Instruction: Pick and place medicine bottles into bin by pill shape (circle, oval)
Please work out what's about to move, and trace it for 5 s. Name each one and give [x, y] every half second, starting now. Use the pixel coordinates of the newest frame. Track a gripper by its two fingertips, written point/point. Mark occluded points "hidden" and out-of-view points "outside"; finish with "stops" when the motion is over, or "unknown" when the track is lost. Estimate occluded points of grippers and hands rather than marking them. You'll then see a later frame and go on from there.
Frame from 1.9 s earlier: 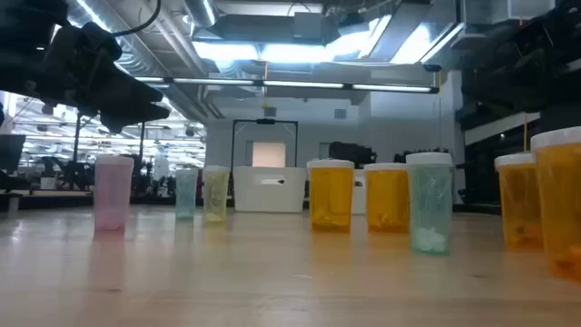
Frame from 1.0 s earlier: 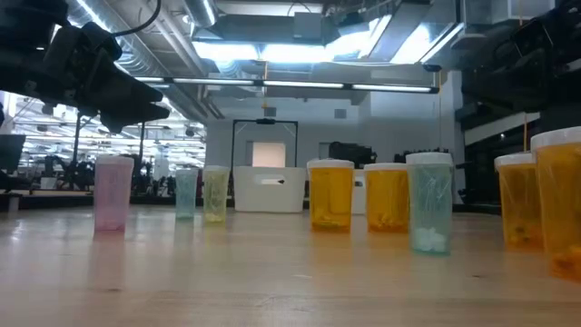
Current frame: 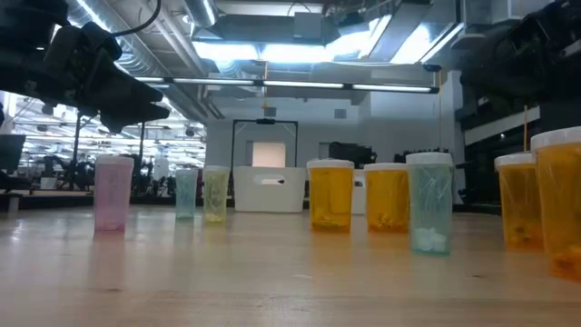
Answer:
small blue pill bottle: [186, 193] [186, 193] [186, 193] [186, 193] [186, 193] [186, 193] [186, 193] [216, 162] [245, 131] [269, 105] hidden
robot's left gripper: [169, 116]/[163, 101] [169, 116]/[163, 101] [169, 116]/[163, 101] [170, 114]/[163, 100] [172, 110]/[168, 96] [168, 124]/[164, 113] [162, 184]/[157, 181] [190, 186]/[189, 184] [198, 179]/[199, 177] [274, 104]/[277, 103] [280, 174]/[284, 174]
robot's right gripper: [469, 74]/[465, 77] [467, 68]/[462, 71] [471, 64]/[465, 71] [478, 54]/[459, 74] [473, 56]/[456, 78] [460, 65]/[449, 85] [460, 65]/[449, 85] [460, 72]/[449, 92] stops

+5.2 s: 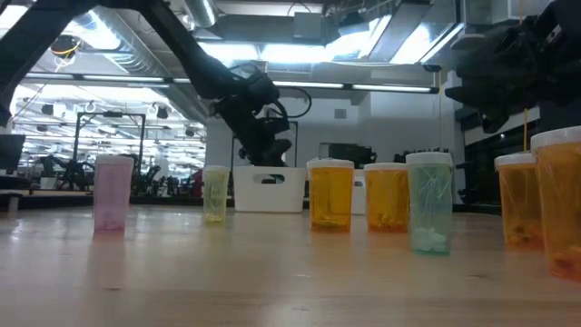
pink pill bottle: [113, 193] [113, 193] [113, 193] [113, 193] [113, 193] [119, 187] [150, 154] [181, 121] [247, 113] [259, 155] [263, 183]
robot's left gripper: [282, 179]/[286, 180] [281, 180]/[287, 181] [286, 156]/[294, 156] [216, 86]/[214, 79] [88, 160]/[64, 156] [108, 189]/[79, 187] [136, 189]/[108, 187] [163, 141]/[153, 138] [262, 94]/[262, 94] [265, 159]/[267, 159] [265, 179]/[267, 179]

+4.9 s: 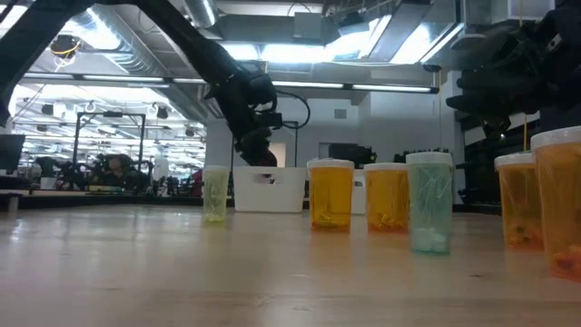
robot's left gripper: [267, 177]/[269, 177] [263, 179]/[265, 179] [264, 179]/[266, 179] [264, 179]/[266, 179] [266, 179]/[268, 180] [266, 178]/[270, 179] [264, 180]/[269, 180] [259, 181]/[266, 181] [263, 157]/[271, 156] [180, 123]/[178, 115] [183, 189]/[171, 186]

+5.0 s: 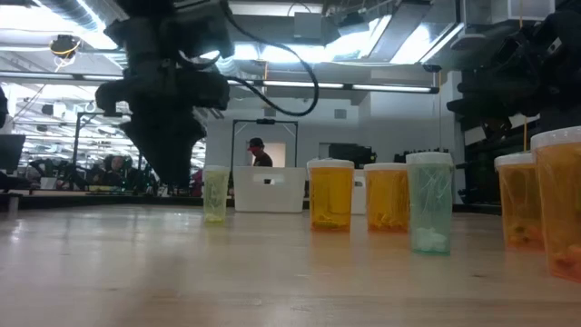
small yellow pill bottle: [215, 194] [215, 194] [215, 194] [240, 169] [265, 144] [284, 146] [287, 167] hidden hidden hidden hidden
robot's left gripper: [183, 189]/[171, 186] [226, 177]/[216, 174] [224, 184]/[214, 182] [231, 188]/[221, 188] [248, 167]/[245, 166] [295, 113]/[297, 112] [289, 177]/[292, 177] [290, 186]/[293, 186] [290, 185]/[296, 186] [294, 147]/[299, 146] [237, 145]/[233, 139]

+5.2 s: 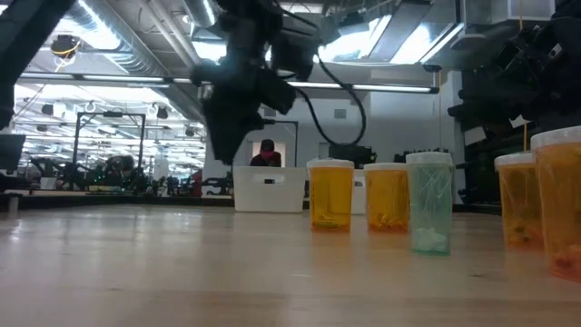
small yellow pill bottle: hidden hidden hidden hidden hidden hidden hidden hidden [294, 130] [269, 151] [273, 178]
robot's left gripper: [224, 163]/[217, 158] [245, 150]/[243, 148] [280, 176]/[281, 176] [296, 189]/[294, 193] [314, 176]/[315, 180] [324, 183]/[327, 188] [327, 185]/[330, 189] [327, 183]/[330, 185] [290, 94]/[292, 93] [269, 154]/[271, 154] [276, 177]/[279, 178]

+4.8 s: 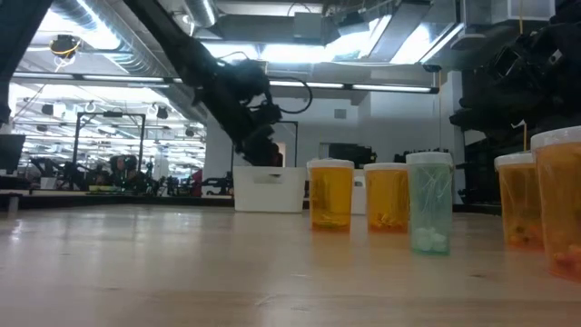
robot's left gripper: [276, 176]/[279, 176] [275, 178]/[278, 178] [273, 178]/[277, 179] [277, 127]/[282, 125] [241, 105]/[239, 97] [214, 112]/[205, 106] [210, 114]/[202, 107] [205, 116]/[196, 110] stops
robot's right gripper: [464, 105]/[455, 122] [465, 106]/[455, 123] [465, 106]/[455, 123] [464, 106]/[455, 122] [464, 105]/[455, 121] [461, 62]/[449, 82] [454, 52]/[443, 70] [432, 85]/[422, 104] [432, 131]/[419, 149] [425, 163]/[409, 175] [404, 188]/[385, 196]

